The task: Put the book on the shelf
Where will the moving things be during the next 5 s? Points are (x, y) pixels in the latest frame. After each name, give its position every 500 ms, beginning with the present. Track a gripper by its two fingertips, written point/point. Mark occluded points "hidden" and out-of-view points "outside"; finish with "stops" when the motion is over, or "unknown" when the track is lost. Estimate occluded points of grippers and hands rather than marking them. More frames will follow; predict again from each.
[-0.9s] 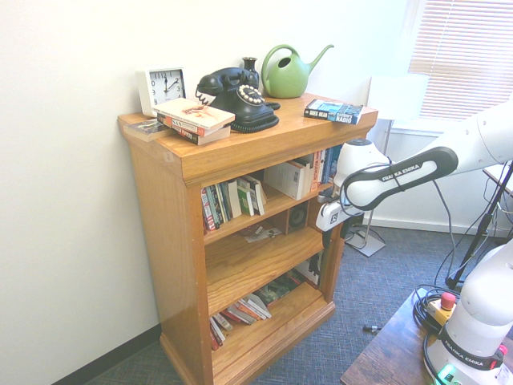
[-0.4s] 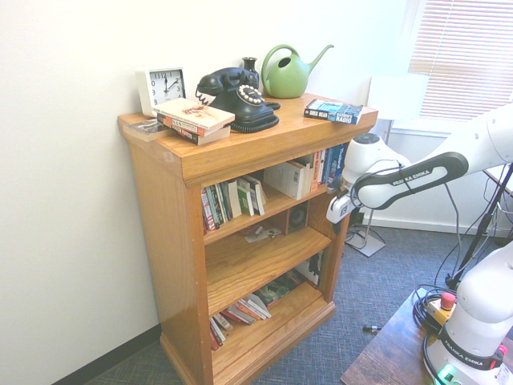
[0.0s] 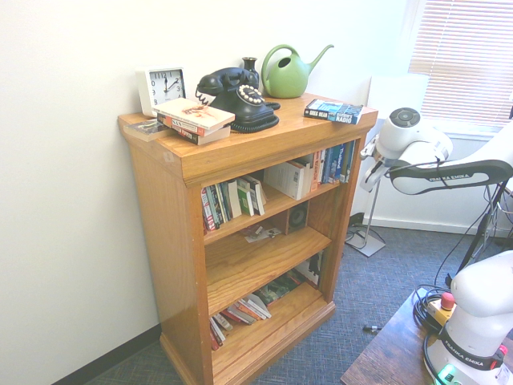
blue paperback book: (333, 111) (333, 111) (333, 111) (333, 111) (333, 111) (333, 111) (334, 112) (338, 110) (348, 110) (360, 136) (351, 168)
robot gripper: (366, 190)/(380, 173) (362, 145)/(370, 121) (352, 132)/(358, 107) (345, 130)/(351, 104) (344, 128)/(350, 103) (342, 126)/(348, 107) (344, 122)/(348, 111) (348, 118)/(352, 109) (357, 118)/(363, 109) (369, 143)/(375, 136) (359, 175)/(365, 168)

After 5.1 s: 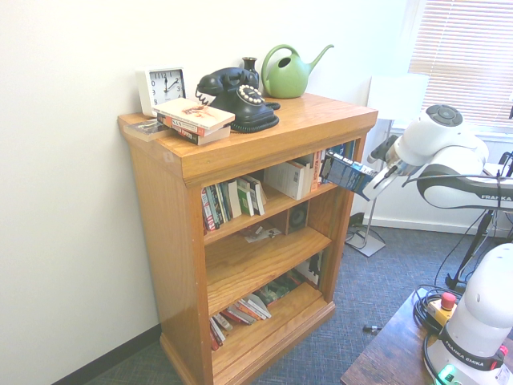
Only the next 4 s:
blue paperback book: (349, 174) (323, 183) (305, 187) (291, 187) (281, 184) (271, 180) (265, 178) (266, 181) (271, 185)
robot gripper: (357, 181)/(363, 175) (330, 190)/(337, 184) (311, 193)/(318, 188) (297, 193)/(303, 188) (285, 190)/(292, 184) (275, 185)/(282, 180) (268, 183)/(276, 177) (265, 187)/(281, 175) (272, 192)/(289, 180)

